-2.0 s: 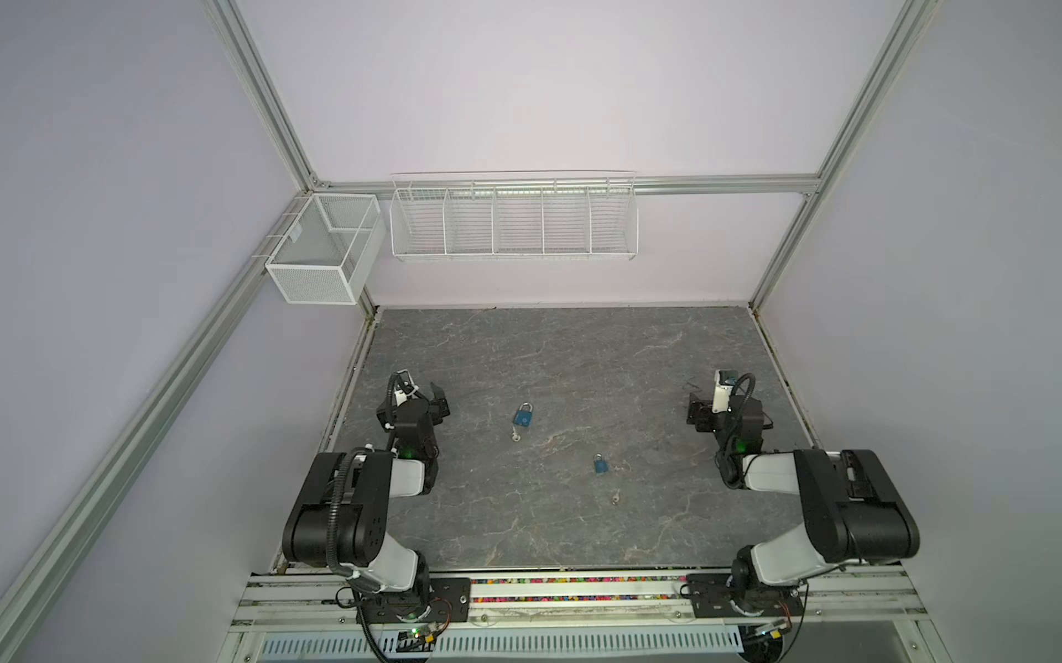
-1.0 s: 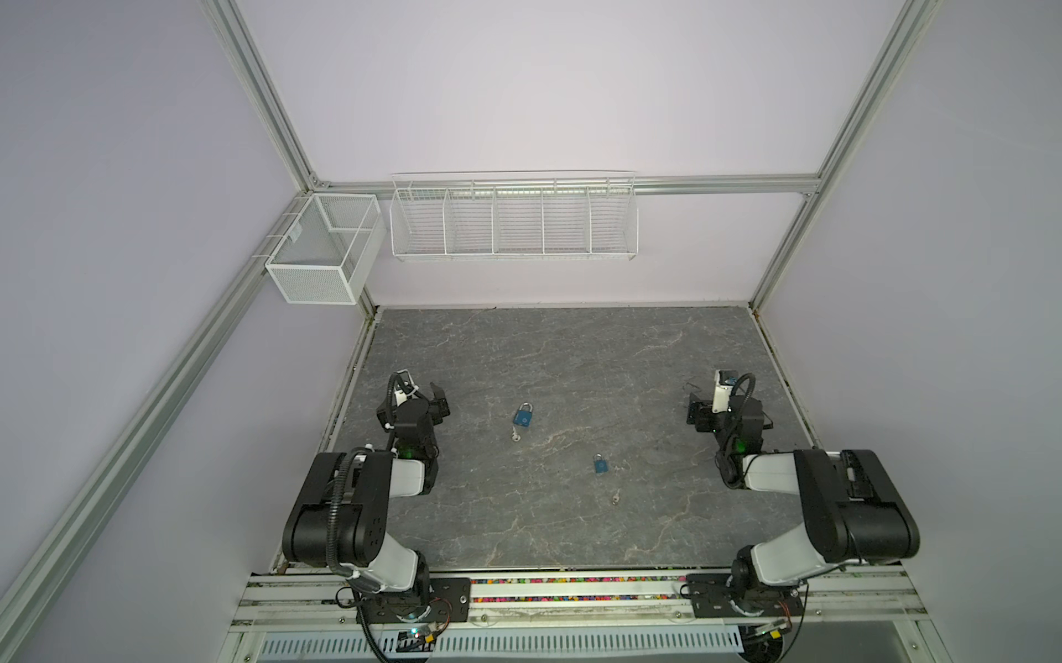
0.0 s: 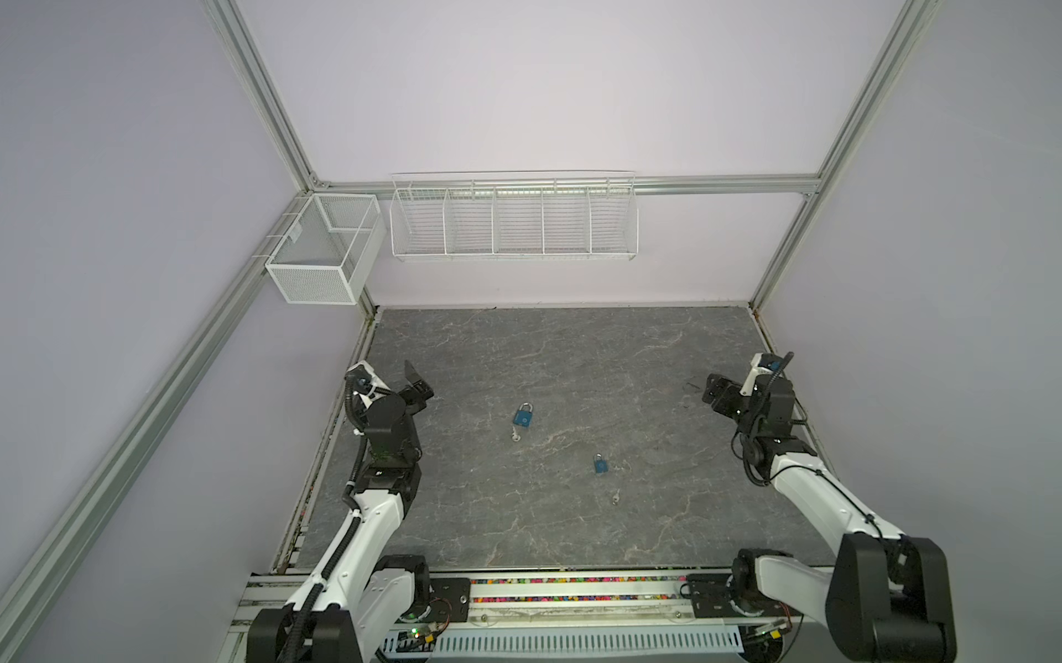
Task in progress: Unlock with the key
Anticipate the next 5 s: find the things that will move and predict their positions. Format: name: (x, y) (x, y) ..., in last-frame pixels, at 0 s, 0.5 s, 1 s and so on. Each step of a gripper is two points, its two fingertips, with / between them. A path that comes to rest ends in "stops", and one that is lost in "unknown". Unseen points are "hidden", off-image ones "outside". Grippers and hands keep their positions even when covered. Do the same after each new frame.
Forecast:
robot's left gripper: (366, 389)/(408, 365) (392, 409)/(428, 384) (446, 422)/(481, 406) (495, 444)/(532, 436) (510, 450)/(548, 443) stops
robot's right gripper: (710, 377)/(743, 391) (701, 403)/(730, 422) (670, 435)/(701, 448) (637, 475)/(672, 482) (621, 499)/(650, 499) (608, 499)/(629, 495) (608, 505)/(623, 501) (612, 504)/(622, 500) (617, 501)/(624, 499) (623, 501)/(625, 500) (625, 490)/(627, 489)

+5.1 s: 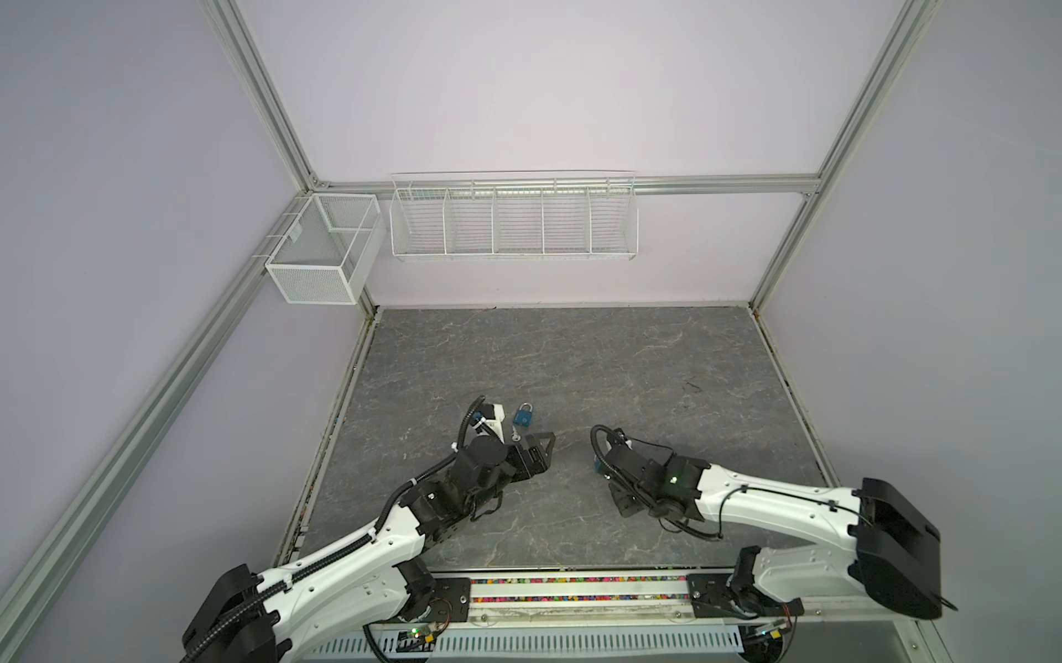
robot's left gripper: (518, 447)/(552, 437) (539, 436)/(565, 421) (545, 426)/(558, 404) (544, 420)/(551, 395) (538, 415)/(543, 395) (536, 414)/(539, 399) (537, 415)/(540, 397) (535, 412)/(538, 397) (532, 408)/(534, 398) stops
robot's right gripper: (624, 485)/(626, 484) (612, 459)/(614, 458) (568, 427)/(570, 426) (538, 421)/(540, 420) (538, 421)/(540, 420) (541, 424)/(542, 423) (532, 421)/(534, 420) (535, 422)/(537, 420) (537, 421)/(539, 420) (537, 422)/(539, 420) (542, 424)/(557, 410)

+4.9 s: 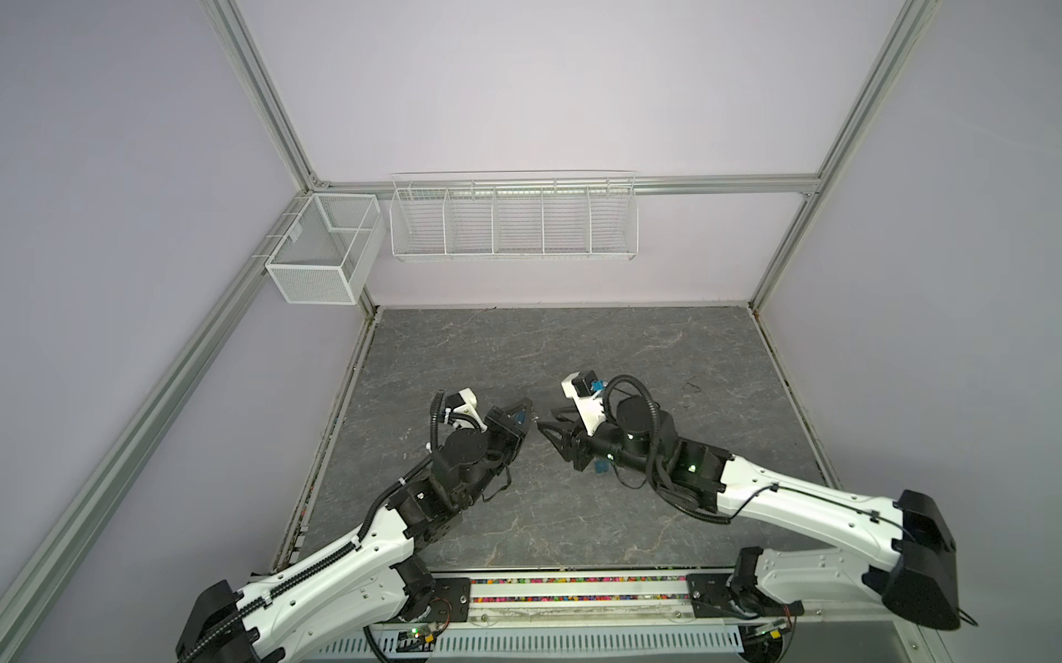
small silver key: (536, 416) (546, 403) (554, 399) (554, 397) (554, 394) (557, 391) (572, 382) (632, 393) (646, 424) (652, 426) (655, 428)
robot's left gripper: (529, 403)/(529, 401) (540, 383)/(540, 383) (553, 383)/(553, 383) (553, 381)/(554, 381) (555, 377)/(556, 377) (556, 374)/(557, 374) (546, 376)/(558, 375) (553, 412)/(578, 408) (579, 451)/(610, 452) (583, 462)/(613, 464) (587, 459)/(615, 463)
robot's right gripper: (538, 425)/(552, 412) (556, 409)/(564, 404) (552, 403)/(556, 402) (551, 400)/(554, 399) (551, 397)/(552, 397) (554, 393)/(554, 393) (574, 386)/(574, 386) (635, 398)/(636, 399) (651, 429)/(651, 430) stops

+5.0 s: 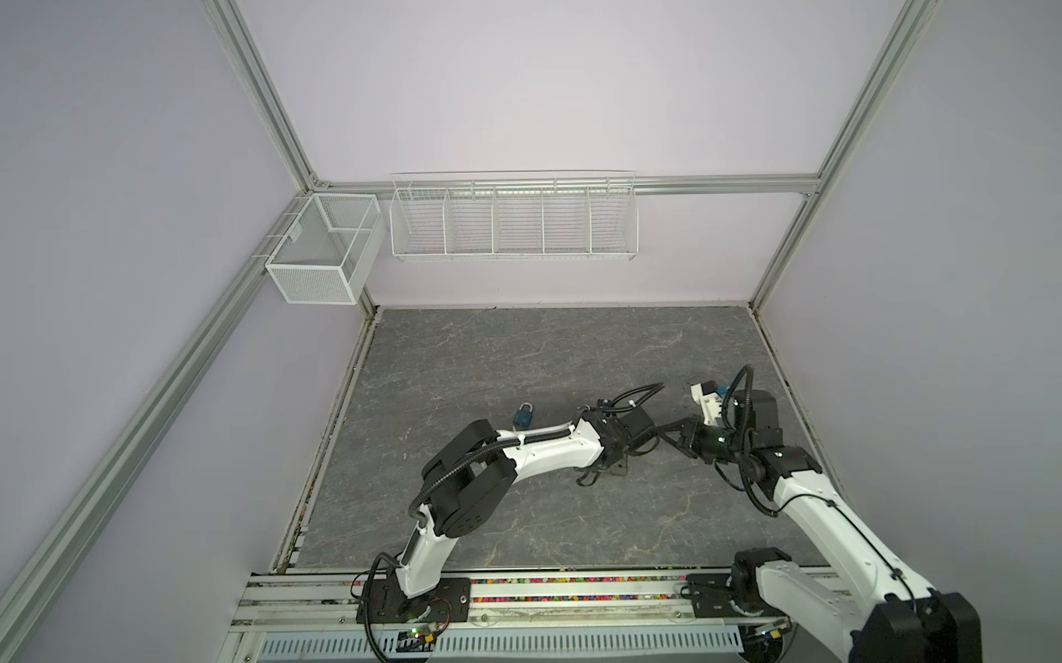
small silver key: (655, 428) (654, 428) (654, 428) (653, 428) (652, 428) (652, 428) (652, 428) (652, 428) (646, 429) (606, 439) (565, 446)
robot's left gripper: (587, 459)/(615, 463) (578, 464)/(603, 467) (582, 467)/(600, 469) (586, 465)/(601, 468) (585, 464)/(600, 466) (587, 467)/(600, 469) (589, 467)/(597, 469) (588, 467)/(597, 469) (576, 447)/(585, 446) (537, 413)/(546, 409) (529, 401)/(537, 397)
robot's right gripper: (657, 431)/(657, 432) (657, 430)/(658, 431) (657, 431)/(657, 432) (656, 431)/(657, 432) (655, 432)/(656, 433) (655, 431)/(656, 432) (654, 431)/(656, 431) (655, 431)/(656, 431) (652, 433)/(653, 434) (607, 453)/(608, 453) (568, 450)/(569, 450)

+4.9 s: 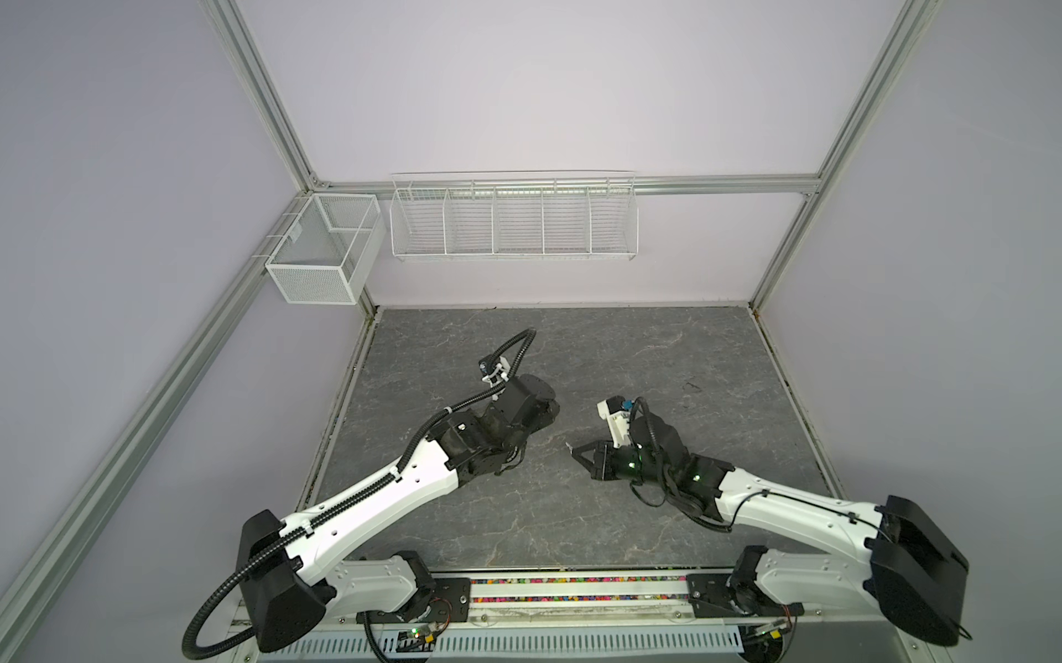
small silver key: (569, 448) (551, 438) (544, 424) hidden hidden hidden hidden (546, 413) stops
robot's right gripper: (572, 453)/(573, 453) (552, 441)/(553, 441) (543, 424)/(544, 424) (543, 422)/(544, 422) (542, 418)/(544, 418) stops

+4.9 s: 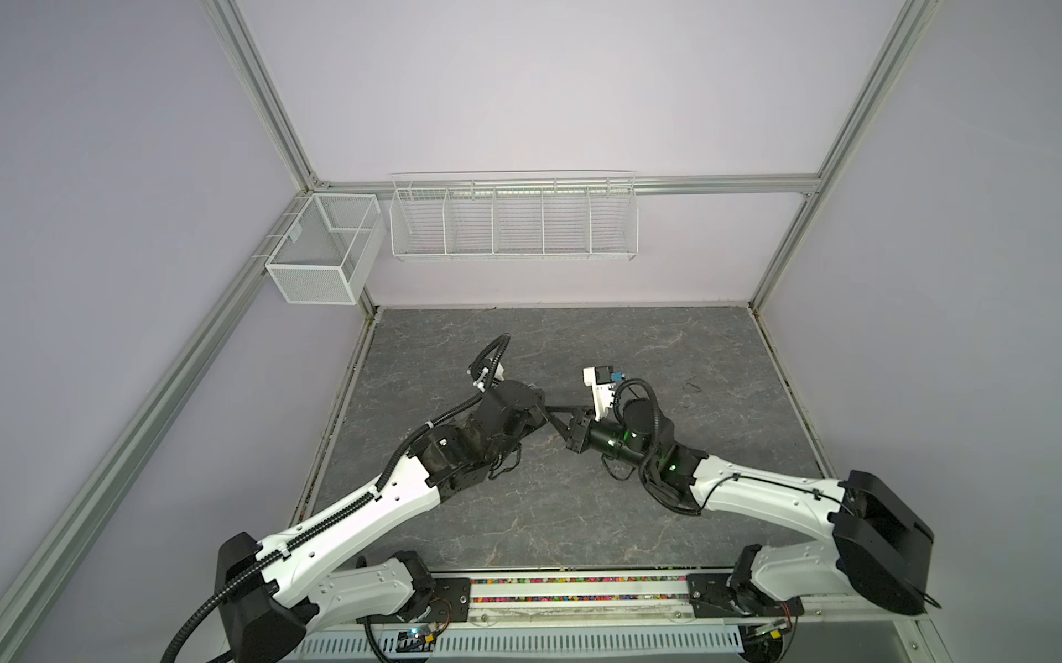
small blue padlock: hidden hidden hidden hidden hidden hidden (531, 386) (528, 382) (528, 383) (533, 390) (541, 408)
robot's right gripper: (544, 410)/(545, 409) (547, 412)/(548, 411) (550, 410)/(555, 410) (542, 404)/(546, 405) (542, 403)/(545, 403) (542, 404)/(543, 404) (541, 402)/(542, 402) (538, 397)/(538, 397) (536, 398)/(537, 399) (543, 404)/(546, 406) (572, 410)/(591, 411)

